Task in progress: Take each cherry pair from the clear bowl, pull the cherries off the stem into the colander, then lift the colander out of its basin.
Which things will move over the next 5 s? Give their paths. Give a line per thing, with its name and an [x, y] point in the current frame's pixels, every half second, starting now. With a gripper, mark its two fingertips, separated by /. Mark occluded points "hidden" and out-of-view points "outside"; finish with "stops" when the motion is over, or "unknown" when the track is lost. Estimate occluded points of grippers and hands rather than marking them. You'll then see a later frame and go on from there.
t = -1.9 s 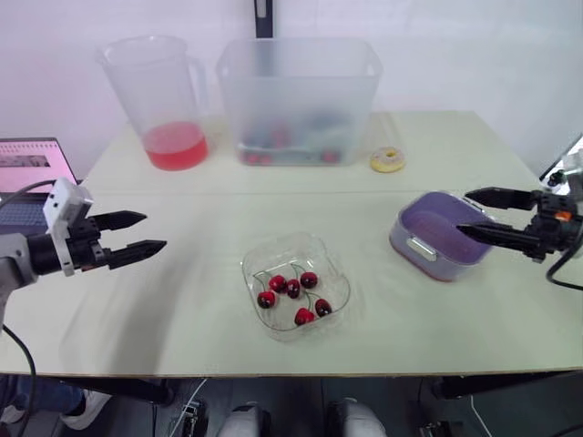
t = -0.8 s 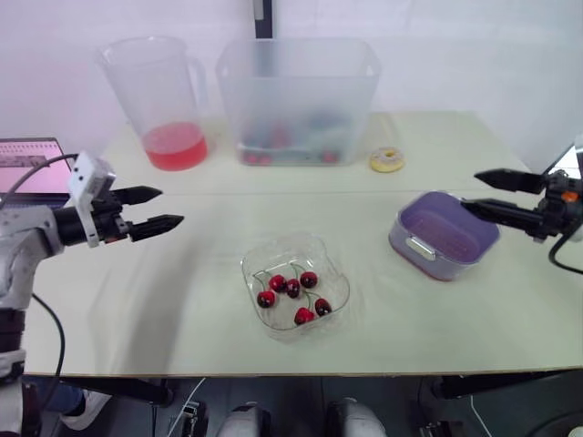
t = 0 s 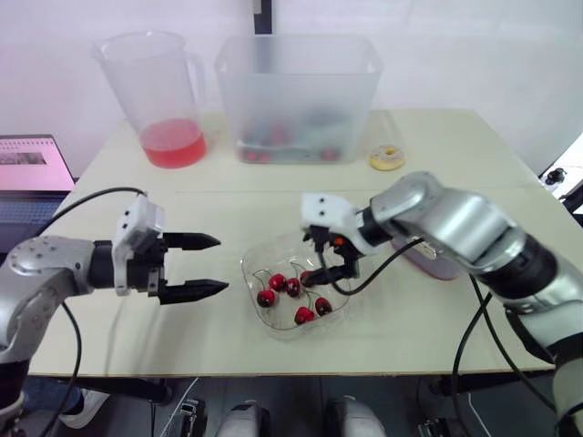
red cherry: [309, 280] [309, 280] [307, 278] [307, 278] [287, 246] [285, 193] [289, 163] [290, 157] [289, 155] [287, 152] [286, 158]
red cherry: [293, 288] [293, 288] [291, 285] [290, 289] [276, 261] [272, 205] [273, 174] [275, 171] [273, 169] [273, 167] [269, 171]
green forked stem: [297, 269] hidden hidden hidden [264, 223] [270, 181] [276, 149] [279, 143] [280, 141] [280, 139] [277, 144]
left gripper: [220, 243]/[229, 285] [210, 251]/[225, 290] [219, 251]/[234, 290] [219, 243]/[235, 281] [221, 193]/[239, 219] [222, 148]/[241, 161] [234, 131]/[252, 138] [254, 130]/[271, 136] [271, 133]/[279, 136] [277, 134]/[281, 136] [276, 137]/[280, 140]
right gripper: [304, 239]/[302, 281] [305, 267]/[304, 288] [306, 269]/[304, 288] [305, 271]/[303, 284] [288, 239]/[289, 254] [284, 186]/[287, 204] [287, 156]/[289, 176] [290, 151]/[289, 169] [288, 148]/[287, 167] [290, 146]/[285, 172] [313, 135]/[303, 167]

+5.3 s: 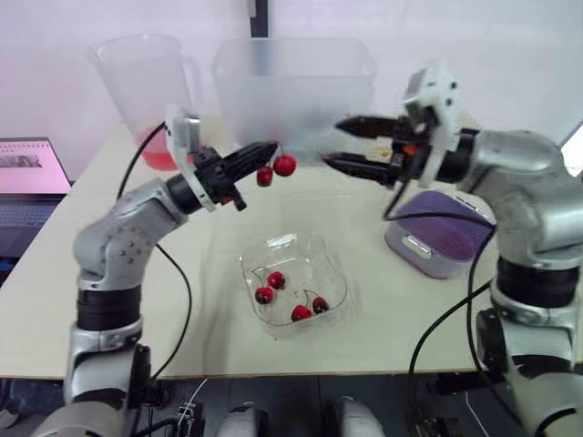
red cherry: [284, 165] [303, 208] [301, 209] [307, 215] [336, 230] [446, 216] [430, 226] [424, 220] hidden hidden hidden
red cherry: [264, 176] [280, 212] [281, 210] [282, 210] [282, 209] [270, 205] [270, 202] [274, 200] [277, 197] [279, 198] [283, 206]
green forked stem: [275, 149] [295, 188] [296, 187] [296, 186] [296, 186] [284, 180] [284, 177] [287, 174] [289, 174] [289, 175] [291, 179]
left gripper: [274, 142]/[278, 145] [297, 182]/[300, 186] [298, 180]/[301, 184] [298, 180]/[301, 184] [298, 179]/[302, 183] [285, 174]/[288, 178] [284, 170]/[287, 173] [286, 167]/[289, 170] [288, 167]/[291, 170] [289, 168]/[292, 171] [290, 172]/[293, 175]
right gripper: [335, 125]/[321, 158] [306, 193]/[298, 218] [302, 198]/[291, 216] [308, 205]/[296, 223] [334, 222]/[326, 236] [450, 206]/[438, 220] [433, 192]/[414, 220] [356, 151]/[345, 176] [306, 172]/[290, 193] [275, 189]/[258, 205] [275, 200]/[264, 212]

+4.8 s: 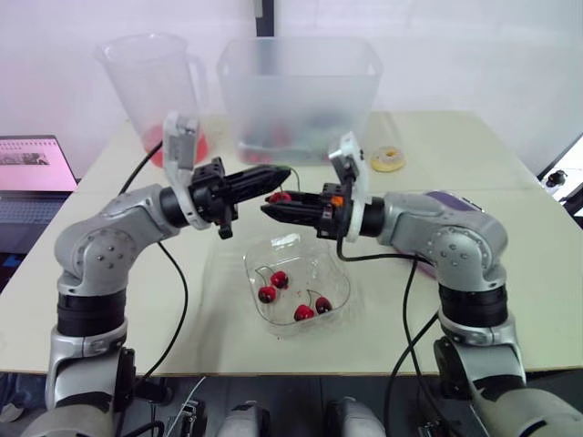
red cherry: [280, 201] [288, 212] [295, 235] [416, 205] hidden [450, 245] [454, 250] [455, 250] [456, 250] [446, 247] hidden
green forked stem: [289, 176] [294, 185] [294, 179] [287, 180] [282, 186] [251, 206] [209, 243] [193, 266] [178, 290] [172, 291] [172, 291]
left gripper: [288, 168]/[291, 172] [294, 178]/[297, 180] [295, 169]/[298, 173] [287, 169]/[290, 173] [282, 177]/[285, 180] [250, 195]/[253, 199] [200, 225]/[203, 227] [165, 231]/[170, 233] [129, 238]/[136, 239] [213, 214]/[230, 245] [204, 220]/[220, 255]
right gripper: [272, 195]/[261, 208] [279, 207]/[269, 218] [289, 229]/[279, 240] [409, 200]/[399, 210] [445, 213]/[429, 231] [406, 179]/[399, 211] [340, 162]/[350, 203] [327, 164]/[329, 203] [313, 167]/[309, 203] [294, 212]/[291, 254] [283, 244]/[271, 283]

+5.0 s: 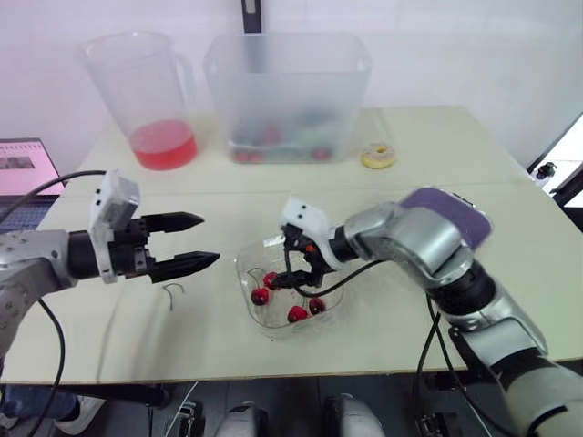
red cherry: [271, 280] [273, 279] [274, 278] [288, 268] [281, 167] [268, 163] [257, 160] [255, 163] [255, 171] [266, 201] [270, 204]
red cherry: [259, 296] [259, 294] [259, 293] [281, 280] [262, 188] [247, 179] [233, 174] [231, 176] [233, 183] [241, 208] [243, 212]
green forked stem: [255, 275] [257, 273] [258, 272] [271, 263] [261, 155] [251, 147] [242, 141] [241, 142] [243, 150] [258, 178] [262, 183]
left gripper: [204, 220]/[220, 255] [200, 224]/[218, 258] [199, 227]/[217, 259] [197, 212]/[217, 239] [205, 106]/[224, 117] [231, 109]/[244, 115] [252, 111]/[259, 113] [255, 111]/[259, 112] [260, 118]/[264, 120] [282, 151]/[285, 154] [288, 156]/[291, 159]
right gripper: [283, 244]/[271, 283] [277, 258]/[270, 285] [273, 269]/[271, 286] [291, 259]/[290, 275] [285, 157]/[276, 176] [271, 154]/[262, 172] [260, 151]/[250, 169] [264, 149]/[250, 174] [280, 144]/[256, 190] [272, 172]/[262, 202] [268, 188]/[254, 209]

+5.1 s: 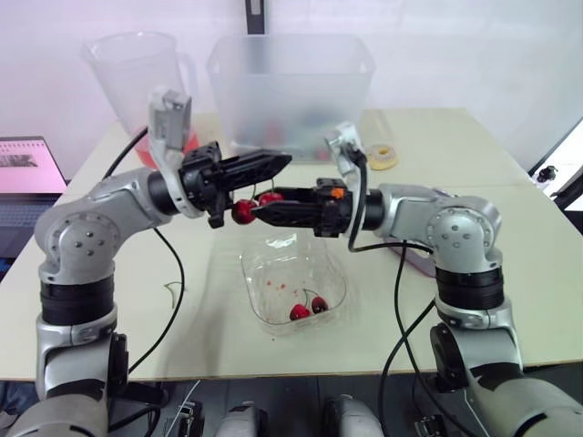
red cherry: [271, 203] [268, 205] [347, 193] [427, 181] [440, 214] [437, 240] hidden hidden hidden hidden hidden
red cherry: [243, 212] [246, 213] [243, 212] [239, 211] [242, 212] [247, 211] [254, 208] [251, 206] [250, 204] [266, 222] [303, 246]
green forked stem: [262, 183] [264, 184] [259, 185] [254, 186] [256, 186] [261, 185] [270, 182] [267, 182] [267, 182] [277, 192] [274, 189]
left gripper: [289, 156]/[291, 158] [291, 158]/[294, 161] [286, 157]/[290, 160] [282, 156]/[286, 159] [284, 156]/[288, 158] [290, 153]/[293, 156] [299, 147]/[302, 149] [297, 147]/[301, 149] [297, 147]/[301, 149] [306, 162]/[310, 165] [303, 152]/[307, 155]
right gripper: [268, 191]/[251, 210] [271, 194]/[258, 209] [348, 184]/[334, 197] [424, 174]/[411, 184] [443, 177]/[426, 197] [397, 182]/[382, 210] [276, 185]/[270, 211] [249, 196]/[239, 214] [248, 196]/[237, 211] [265, 214]/[255, 228] [303, 238]/[293, 251]

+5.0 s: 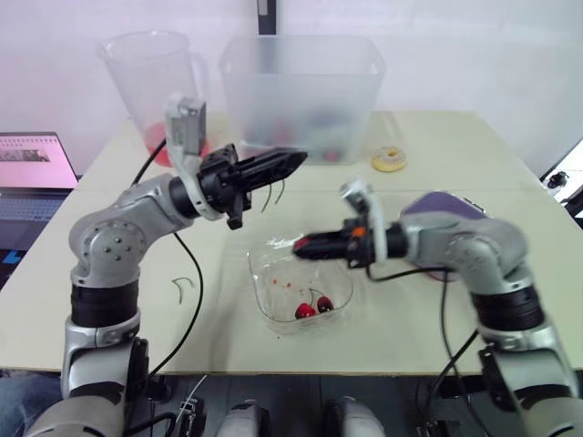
red cherry: hidden hidden hidden [424, 227] [421, 226] [418, 225] [415, 225] hidden [413, 224] stops
red cherry: [303, 246] [353, 243] [402, 240] [452, 238] [451, 238] [451, 238] [451, 238] hidden [453, 237] hidden hidden
green forked stem: [274, 189] [250, 207] [227, 225] [203, 242] [186, 259] [169, 276] [156, 290] hidden hidden hidden hidden
red cherry pair with stem: [312, 306] [312, 306] [312, 306] [312, 306] [311, 306] [310, 306] [309, 306] [309, 309] [302, 300] stops
left gripper: [303, 152]/[307, 155] [276, 171]/[280, 174] [249, 191]/[253, 194] [222, 210]/[226, 213] [207, 212]/[218, 224] [192, 213]/[210, 235] [185, 220]/[208, 250] [209, 248]/[230, 282] [214, 253]/[236, 287] [209, 243]/[232, 275] [205, 235]/[228, 266]
right gripper: [303, 238]/[293, 251] [323, 213]/[322, 234] [342, 188]/[350, 217] [362, 164]/[378, 200] [343, 179]/[354, 218] [324, 194]/[331, 235] [309, 218]/[313, 258] [310, 281]/[319, 305] [301, 284]/[312, 298] [291, 256]/[303, 286] [286, 237]/[299, 280]

